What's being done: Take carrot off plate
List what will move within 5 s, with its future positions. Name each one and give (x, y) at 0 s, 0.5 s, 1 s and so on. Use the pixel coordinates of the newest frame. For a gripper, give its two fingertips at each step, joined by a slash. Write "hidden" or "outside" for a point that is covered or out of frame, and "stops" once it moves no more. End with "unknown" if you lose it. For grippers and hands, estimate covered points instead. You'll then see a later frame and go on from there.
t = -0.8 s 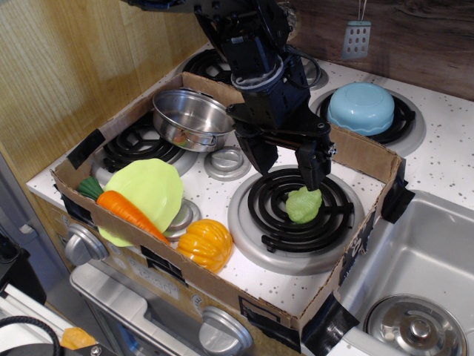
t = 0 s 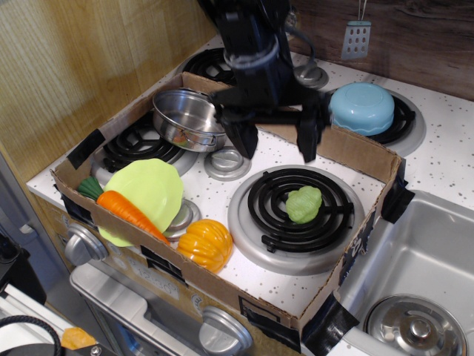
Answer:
orange toy carrot: (124, 211) (124, 211) (124, 211) (124, 211) (127, 211) (125, 194) (124, 194) (123, 194) (144, 169) (215, 121) (304, 101)
black robot gripper: (249, 158)/(308, 162) (191, 167)/(250, 161) (133, 175)/(193, 160) (97, 188)/(156, 169) (101, 204)/(159, 184) (99, 205)/(151, 185) (102, 205)/(145, 186) (105, 205)/(140, 187) (125, 178)/(160, 165) (194, 134)/(220, 121) (285, 118)/(297, 104)

